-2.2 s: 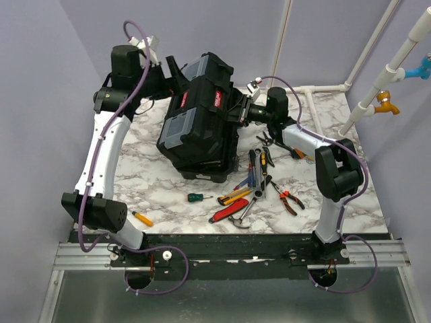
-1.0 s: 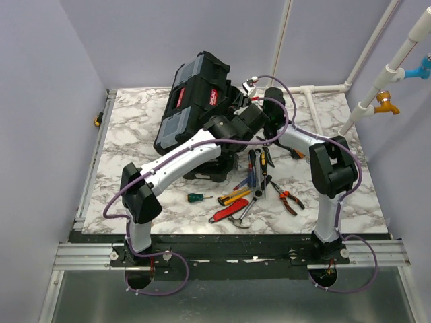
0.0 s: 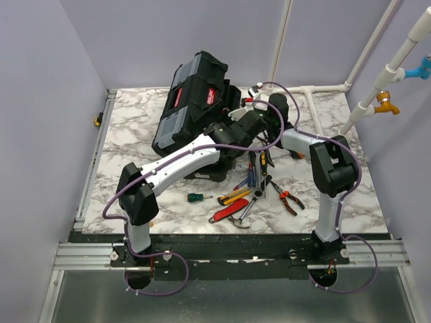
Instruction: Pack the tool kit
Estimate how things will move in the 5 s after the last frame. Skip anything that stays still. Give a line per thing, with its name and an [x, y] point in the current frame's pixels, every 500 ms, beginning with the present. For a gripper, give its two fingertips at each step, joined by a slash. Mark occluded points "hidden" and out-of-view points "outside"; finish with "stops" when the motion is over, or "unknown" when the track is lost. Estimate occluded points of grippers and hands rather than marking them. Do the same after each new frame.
black cantilever toolbox: [196, 118] [195, 118] [194, 118] [190, 119] [183, 122] [185, 124] [187, 124] [191, 125] stops
robot's left gripper: [192, 114]/[207, 128] [189, 112]/[204, 126] [188, 111]/[203, 124] [145, 106]/[169, 109] [125, 120]/[136, 116] [132, 141]/[139, 134] [138, 142]/[145, 130] [125, 132]/[133, 116] [117, 117]/[131, 103] [175, 122]/[196, 121] [190, 160]/[211, 169]
robot's right gripper: [221, 120]/[221, 121] [232, 117]/[238, 123] [231, 124]/[240, 131] [232, 125]/[235, 128] [233, 122]/[237, 125] [236, 117]/[240, 120] [238, 119]/[242, 122] [242, 118]/[246, 120] [240, 117]/[248, 125] [259, 114]/[274, 123] [270, 154]/[281, 158]

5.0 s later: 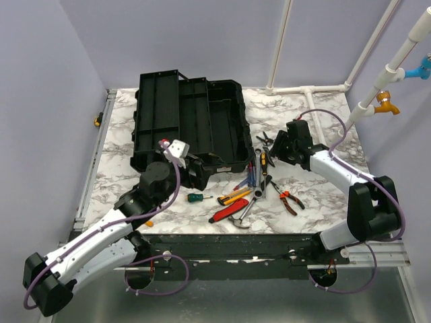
long black and yellow screwdriver: [264, 171] [263, 169] [257, 154] [244, 132] [216, 122] [203, 123] [202, 127] stops
robot's left gripper: [190, 160]/[211, 169] [177, 164]/[199, 171] [169, 163]/[191, 170] [167, 163]/[189, 170] [167, 165]/[189, 171] [167, 165]/[190, 171] [168, 165]/[190, 171] [171, 164]/[193, 172] [178, 166]/[199, 175] stops
robot's right gripper: [270, 153]/[282, 158] [262, 163]/[270, 165] [268, 152]/[272, 153] [238, 119]/[240, 120] [203, 110]/[206, 110] [198, 109]/[209, 111] [209, 111]/[221, 113] [250, 139]/[266, 141] [262, 172]/[276, 177] [263, 177]/[270, 180] [266, 177]/[272, 180]

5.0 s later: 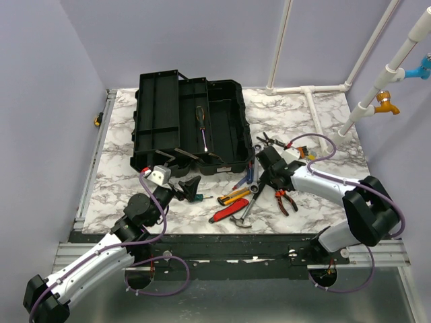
claw hammer with black grip: [251, 203] [250, 203] [249, 204] [251, 203] [257, 190] [256, 176] [251, 156] [244, 134] [238, 125] [231, 133] [224, 142]
small blue and red screwdriver: [239, 184] [239, 184] [238, 184] [232, 178] stops
robot's right gripper: [266, 177]/[272, 181] [265, 182]/[271, 185] [259, 183]/[265, 186] [264, 181]/[264, 181] [272, 164]/[272, 165] [266, 157]/[267, 158] [263, 126]/[264, 126] [256, 103]/[257, 103] [233, 104]/[234, 104] [220, 112]/[221, 112] [212, 118]/[231, 113]

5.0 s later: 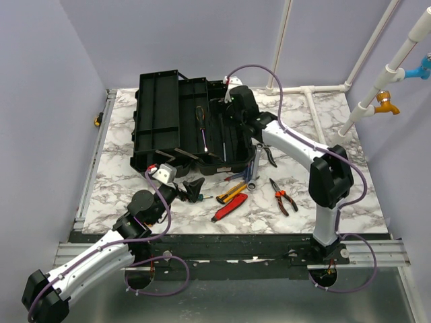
orange-handled long-nose pliers: [284, 197] [284, 197] [284, 197] [283, 197] [281, 198] [273, 198] [266, 197] stops
robot's right gripper: [212, 118]/[231, 113] [236, 130]/[256, 126] [261, 166]/[284, 169] [269, 186]/[291, 193] [270, 189]/[290, 196] [274, 188]/[275, 188] [264, 186]/[283, 194] [258, 193]/[278, 197] [259, 199]/[275, 199] [263, 186]/[265, 186] [263, 194]/[275, 195]

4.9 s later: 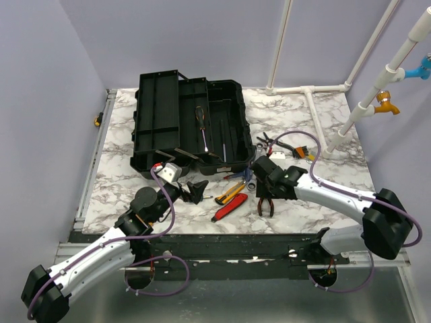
orange-handled long-nose pliers: [266, 197] [266, 197] [266, 185] [270, 171] [273, 158] [268, 151] [263, 143] [256, 138] [246, 136] [226, 128] [207, 123]
robot's right gripper: [261, 192]/[274, 193] [265, 200]/[276, 201] [265, 195]/[266, 195] [276, 173]/[277, 173] [277, 160]/[278, 160] [266, 146]/[267, 146] [264, 146]/[265, 146] [264, 146]/[265, 146] [255, 144]/[256, 144] [226, 131]/[227, 131] [216, 131]/[217, 131]

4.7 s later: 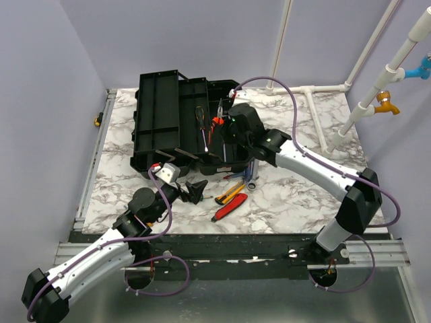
orange-handled long-nose pliers: [217, 124] [200, 122] [187, 127] [186, 136] stops
red utility knife: [230, 207] [230, 207] [230, 207] [230, 207] [230, 207] [230, 207] [230, 207] [230, 208] [233, 209] [232, 204] [196, 138]
robot's left gripper: [188, 168]/[207, 180] [188, 167]/[207, 180] [188, 167]/[207, 180] [188, 167]/[207, 180] [188, 167]/[207, 180] [192, 170]/[211, 184] [228, 185]/[240, 203] [226, 205]/[236, 219] [233, 208]/[237, 212] [232, 203]/[236, 208] [195, 139]/[201, 140]
robot's right gripper: [223, 130]/[224, 130] [206, 128]/[207, 128] [193, 133]/[193, 132] [190, 133]/[195, 132] [200, 123]/[205, 122] [237, 140]/[254, 140] [264, 160]/[282, 163] [272, 164]/[289, 168] [275, 162]/[292, 167] [280, 162]/[296, 168] [281, 163]/[296, 169]

